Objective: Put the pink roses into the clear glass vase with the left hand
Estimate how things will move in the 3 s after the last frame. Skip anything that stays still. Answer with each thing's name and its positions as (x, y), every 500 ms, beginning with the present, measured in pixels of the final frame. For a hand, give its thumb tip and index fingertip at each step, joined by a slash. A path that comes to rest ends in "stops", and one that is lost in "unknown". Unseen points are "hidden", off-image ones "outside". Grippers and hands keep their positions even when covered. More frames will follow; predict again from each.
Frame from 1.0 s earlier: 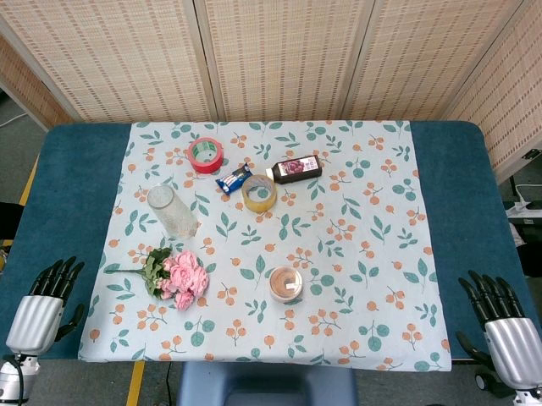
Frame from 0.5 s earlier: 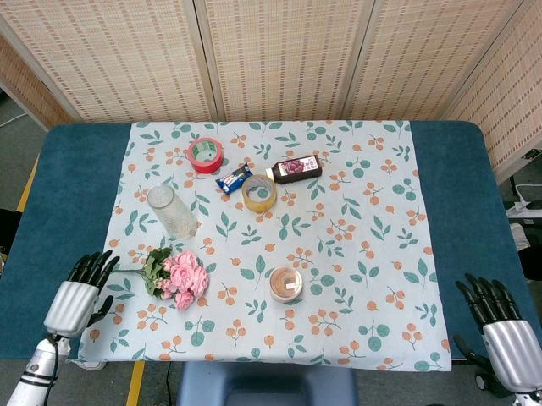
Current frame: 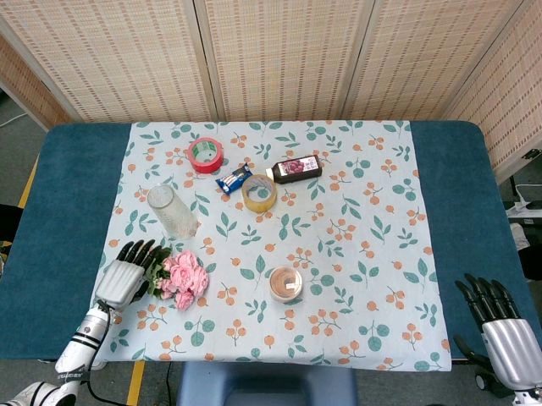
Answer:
pink rose bouquet: (172, 277) (172, 283) (164, 264) (128, 208) (123, 150) (134, 153) (162, 178)
left robot hand: (147, 283)/(160, 246) (154, 286)/(159, 259) (145, 281)/(145, 248) (130, 235)/(127, 211) (142, 176)/(136, 161) (152, 176)/(146, 163) (164, 201)/(153, 163)
right robot hand: (455, 336)/(456, 282) (457, 339)/(458, 283) (458, 339)/(458, 283) (460, 338)/(461, 283) (463, 336)/(464, 280) (463, 336)/(466, 281) (468, 337)/(472, 281)

